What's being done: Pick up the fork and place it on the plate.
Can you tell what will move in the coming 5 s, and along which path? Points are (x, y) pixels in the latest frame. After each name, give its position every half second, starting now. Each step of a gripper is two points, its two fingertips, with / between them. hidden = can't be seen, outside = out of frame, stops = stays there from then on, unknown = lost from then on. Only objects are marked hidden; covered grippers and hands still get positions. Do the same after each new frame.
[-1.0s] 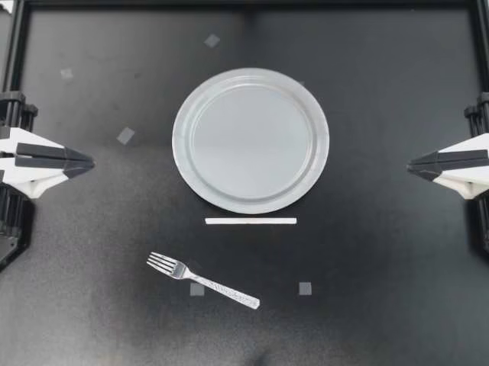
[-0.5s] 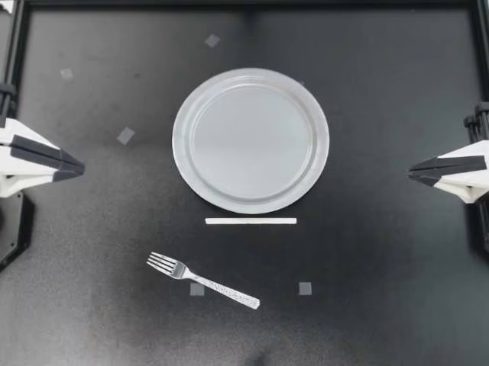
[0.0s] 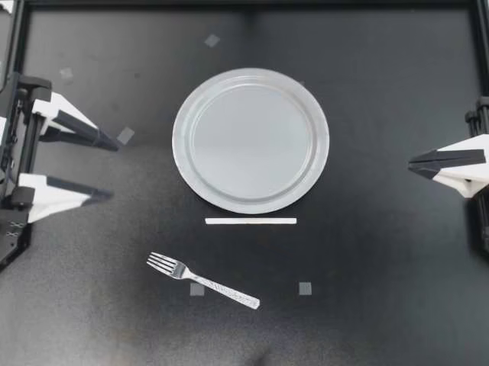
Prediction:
silver fork: (202, 281) (202, 281) (202, 281) (202, 281) (203, 281) (204, 280) (218, 264) (242, 237) (266, 210) (270, 207) (269, 202)
robot's left gripper: (108, 139)/(101, 203) (156, 184)/(141, 236) (208, 247)/(191, 287) (205, 257)/(192, 297) (203, 263)/(194, 290) (199, 269)/(194, 284) (232, 266)/(231, 269) (209, 177)/(208, 177) (256, 217)/(256, 217) (261, 213)/(260, 212) (261, 202)/(261, 202)
robot's right gripper: (419, 161)/(419, 161) (417, 156)/(417, 156) (414, 161)/(414, 161) (415, 162)/(415, 162) (414, 163)/(414, 163) (414, 163)/(414, 163) (410, 161)/(410, 160) (370, 140)/(379, 89) (307, 139)/(316, 106) (301, 137)/(309, 111) (298, 141)/(300, 131)

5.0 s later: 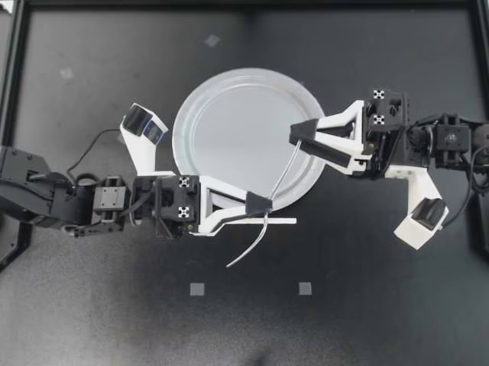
silver fork: (269, 202) (274, 179) (279, 156) (333, 156) (335, 177) (341, 181) (343, 177) (340, 180) (340, 185) stops
robot's left gripper: (261, 202)/(261, 202) (259, 196)/(256, 200) (208, 161)/(206, 206) (193, 178)/(191, 236) (198, 185)/(195, 243) (200, 188)/(197, 247) (200, 190)/(198, 248) (197, 192)/(195, 249) (198, 190)/(195, 249) (176, 171)/(171, 236) (88, 185)/(80, 243)
robot's right gripper: (298, 141)/(300, 131) (298, 140)/(299, 134) (328, 118)/(330, 107) (388, 170)/(389, 160) (389, 196)/(391, 189) (392, 204)/(395, 197) (387, 204)/(391, 198) (382, 213)/(394, 194) (344, 182)/(355, 155) (347, 185)/(348, 145) (429, 232)/(426, 197)

